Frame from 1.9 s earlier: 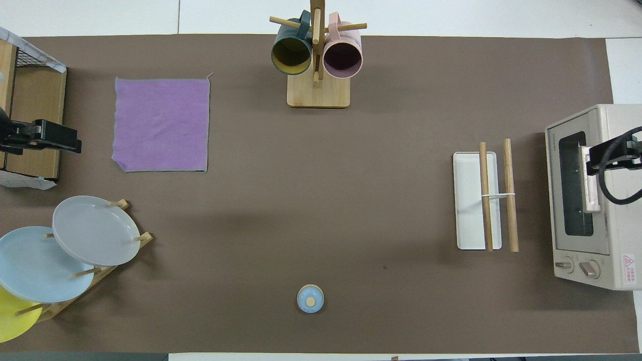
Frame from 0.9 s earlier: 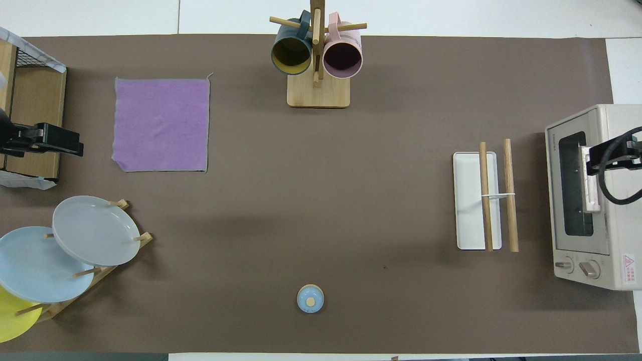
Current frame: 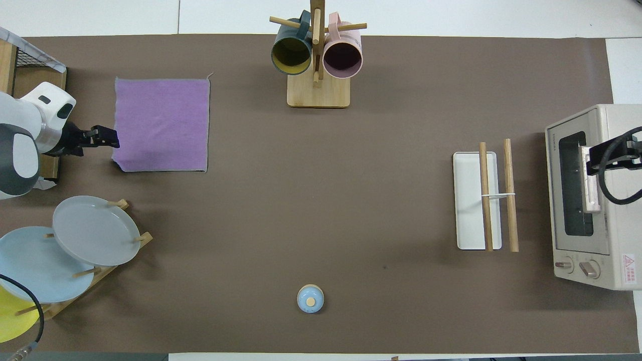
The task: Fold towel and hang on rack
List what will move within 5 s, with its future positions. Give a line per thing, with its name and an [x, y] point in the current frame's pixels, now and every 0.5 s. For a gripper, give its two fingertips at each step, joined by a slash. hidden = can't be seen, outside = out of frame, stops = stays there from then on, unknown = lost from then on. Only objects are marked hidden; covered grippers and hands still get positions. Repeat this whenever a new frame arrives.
purple and grey towel: [162, 124] [162, 124] [162, 124] [162, 124] [162, 124] [162, 124] [166, 125] [186, 132] [195, 134] stops
robot's left gripper: [114, 144]/[80, 152] [121, 148]/[97, 157] [120, 154]/[102, 163] [118, 156]/[108, 161] [113, 158]/[113, 158] [114, 158]/[114, 158] [133, 144]/[132, 144] [208, 171]/[207, 171] [211, 170]/[204, 169] [198, 150]/[163, 153] [184, 150]/[156, 156]

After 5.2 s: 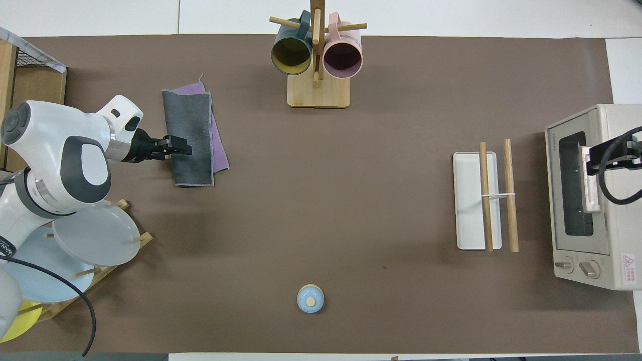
purple and grey towel: [195, 134] [195, 134] [195, 134] [195, 134] [187, 141] [185, 156] [218, 160] [255, 159] [285, 162] [308, 174] [306, 170]
robot's left gripper: [188, 150]/[162, 156] [188, 152]/[168, 157] [186, 153]/[172, 156] [179, 157]/[179, 157] [170, 145]/[169, 145] [178, 142]/[178, 143] [199, 141]/[199, 141] [243, 138]/[243, 139] [269, 144]/[269, 145] [291, 154]/[292, 155] [294, 156]/[295, 157]
robot's right gripper: outside/[592, 168] outside/[592, 168] outside/[592, 168] outside/[592, 168] outside/[592, 168] outside/[590, 169] [581, 184]/[532, 161] [484, 169]/[472, 110] [376, 175]/[374, 115] [339, 188]/[342, 131] [329, 194]/[331, 139]

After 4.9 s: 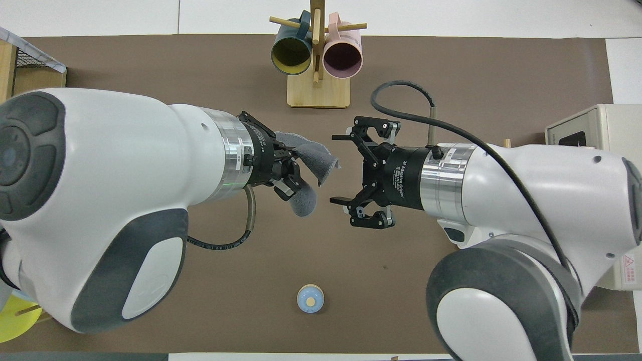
purple and grey towel: [305, 169] [310, 172] [307, 174] [318, 177] [394, 184] [468, 194] [502, 190] [521, 193] [515, 196] [496, 197] [490, 198]
robot's left gripper: [292, 155]/[293, 156] [295, 156]/[296, 157] [295, 156]/[296, 157] [300, 158]/[302, 161] [294, 144]/[315, 184] [247, 114]/[259, 169] [182, 95]/[179, 148] [159, 96]/[135, 140] [119, 129]/[71, 151] [106, 172]/[50, 173] [108, 162]/[54, 162]
robot's right gripper: [331, 194]/[333, 139] [321, 185]/[321, 141] [328, 159]/[328, 154] [343, 153]/[343, 151] [396, 175]/[395, 174] [495, 174]/[494, 174] [558, 185]/[557, 185] [569, 194]/[568, 194] [563, 202]/[560, 201] [581, 205]/[549, 198] outside/[597, 206]

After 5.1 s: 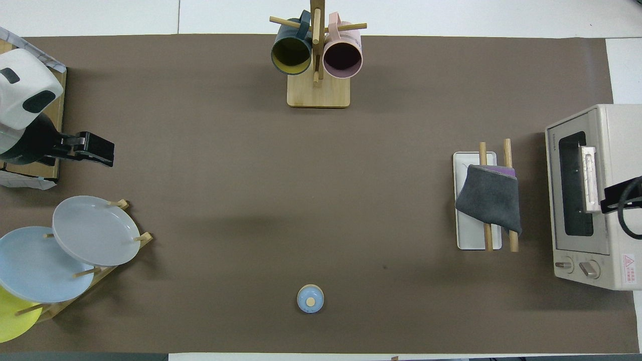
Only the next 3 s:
robot's left gripper: [107, 160]/[53, 160] [103, 155]/[49, 155] [98, 148]/[44, 151] stops
robot's right gripper: outside/[612, 206] outside/[616, 194] outside/[607, 182] outside/[605, 180] outside/[600, 177] outside/[598, 175] outside/[595, 171]

